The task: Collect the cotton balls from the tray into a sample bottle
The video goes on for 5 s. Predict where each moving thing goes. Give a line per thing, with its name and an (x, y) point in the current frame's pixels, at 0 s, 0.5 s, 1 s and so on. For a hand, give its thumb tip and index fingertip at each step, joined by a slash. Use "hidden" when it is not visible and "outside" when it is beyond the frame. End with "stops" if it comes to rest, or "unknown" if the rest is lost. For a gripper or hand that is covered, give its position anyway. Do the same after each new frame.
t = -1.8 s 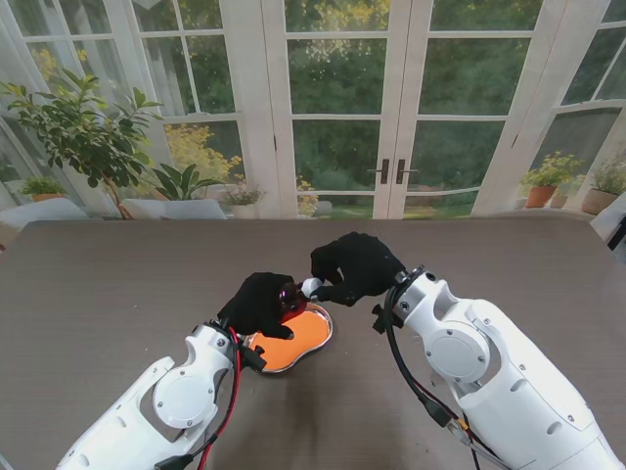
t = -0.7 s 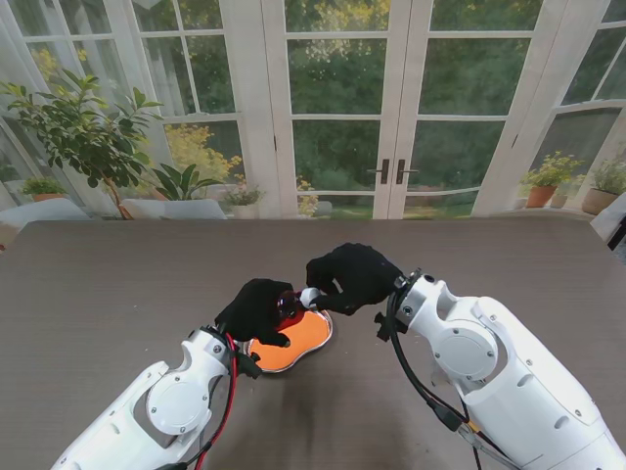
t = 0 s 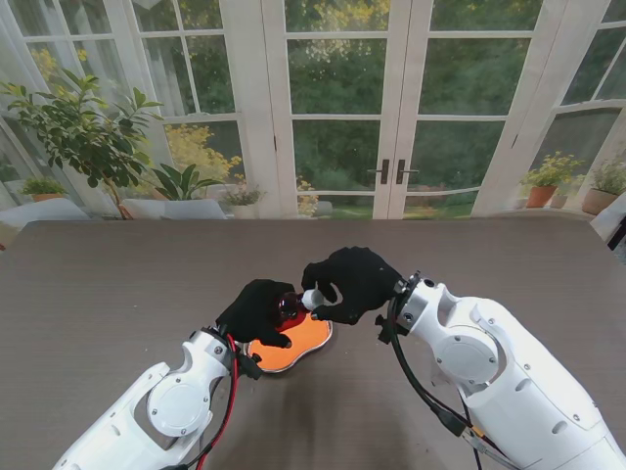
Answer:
right black-gloved robot hand: (313, 315)/(308, 289) (307, 316)/(303, 288) (308, 314)/(304, 288) (308, 312)/(305, 287) (311, 312)/(305, 282) (314, 310)/(311, 278) (314, 310)/(314, 280) (313, 310)/(313, 282) (313, 311)/(311, 282) (317, 309)/(308, 267) (315, 310)/(313, 279)

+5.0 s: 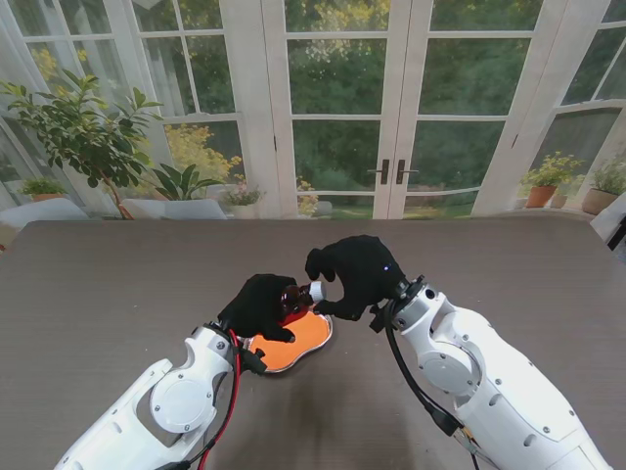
right black-gloved robot hand: (315, 310)/(313, 279) (311, 306)/(312, 279) (310, 306)/(312, 279) (309, 306)/(311, 279) (306, 307)/(312, 282) (304, 307)/(313, 284) (303, 306)/(314, 283) (300, 306)/(314, 283) (297, 306)/(315, 284) (297, 310)/(314, 284) (298, 314)/(312, 283)

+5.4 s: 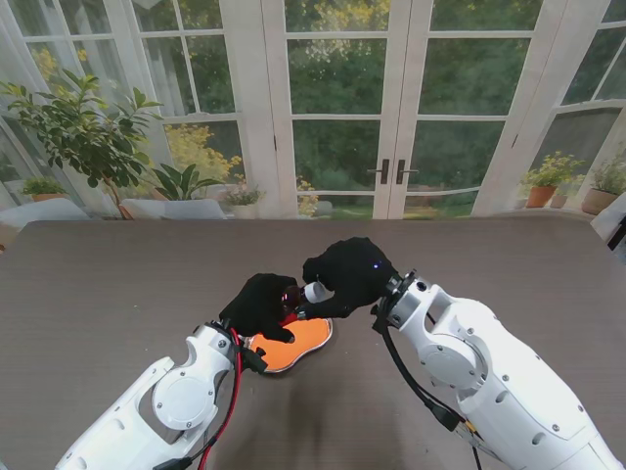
right black-gloved robot hand: (298, 314)/(309, 282) (314, 310)/(308, 275) (326, 306)/(310, 269) (326, 304)/(311, 271) (321, 304)/(311, 277) (320, 304)/(316, 280) (313, 305)/(319, 282) (303, 301)/(319, 284) (303, 298)/(315, 279) (317, 305)/(309, 274) (319, 309)/(313, 278)

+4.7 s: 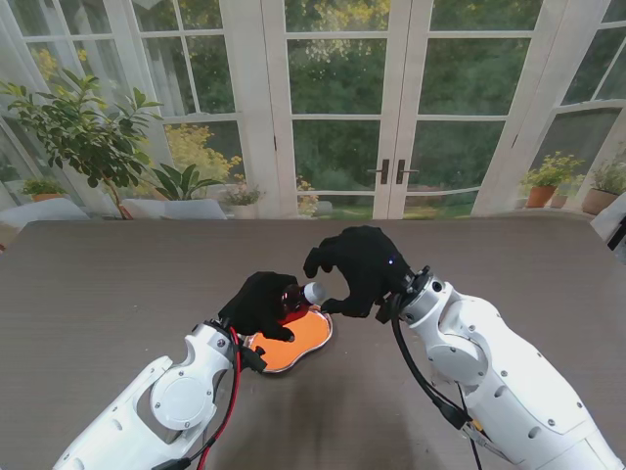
right black-gloved robot hand: (323, 308)/(310, 275) (317, 309)/(316, 281) (304, 305)/(318, 284) (291, 292)/(318, 283) (312, 305)/(305, 273) (318, 305)/(308, 280) (312, 306)/(314, 282) (295, 301)/(316, 285) (301, 298)/(304, 271) (323, 305)/(312, 278) (319, 305)/(319, 283)

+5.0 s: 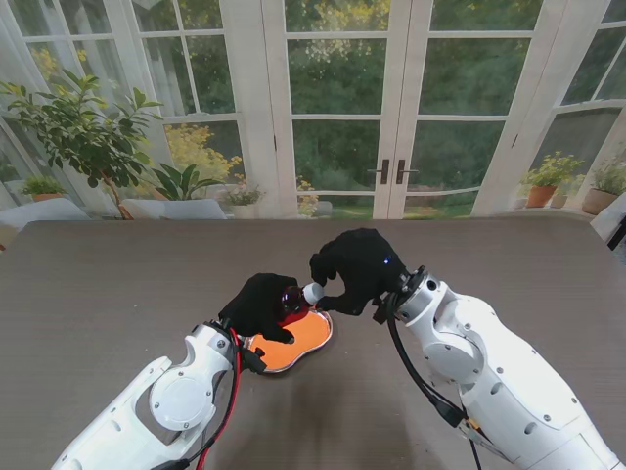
right black-gloved robot hand: (319, 305)/(319, 283) (303, 301)/(320, 285) (310, 303)/(316, 284) (317, 306)/(313, 283) (319, 308)/(312, 283) (311, 309)/(313, 286) (299, 302)/(314, 287) (301, 296)/(306, 282) (316, 309)/(309, 283) (318, 313)/(311, 285) (309, 312)/(310, 289)

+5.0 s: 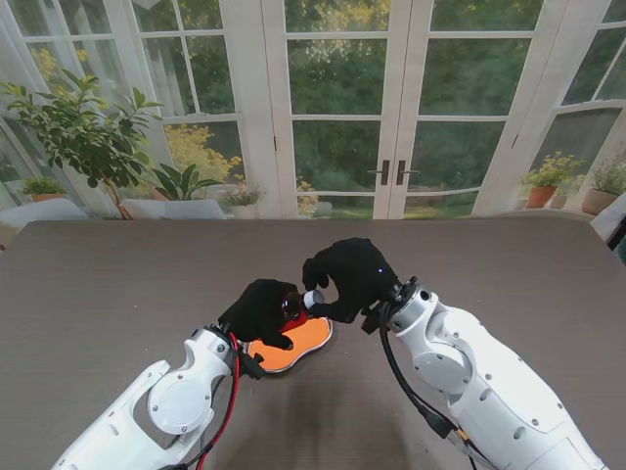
translucent red sample bottle: (282, 312) (283, 312) (283, 310) (283, 308) (282, 307) (281, 307) (282, 307) (287, 306) (290, 307) (310, 307) (345, 305)
white screw cap: (313, 300) (314, 300) (314, 298) (314, 295) (313, 293) (311, 292) (310, 294) (312, 293) (319, 291) (334, 288) (356, 282)
left black-gloved robot hand: (291, 346)/(295, 301) (291, 346)/(296, 301) (292, 344)/(296, 299) (293, 341)/(296, 296) (292, 340)/(295, 296) (291, 339)/(294, 295) (291, 339)/(294, 294) (301, 340)/(303, 278) (295, 345)/(299, 267) (284, 347)/(288, 264) (274, 349)/(279, 267)
right black-gloved robot hand: (309, 312)/(310, 289) (296, 300)/(313, 289) (306, 311)/(300, 278) (298, 310)/(295, 286) (294, 309)/(292, 289) (292, 308)/(292, 289) (289, 310)/(292, 291) (294, 312)/(296, 289) (303, 310)/(303, 288) (320, 305)/(320, 286) (347, 299)/(344, 284)

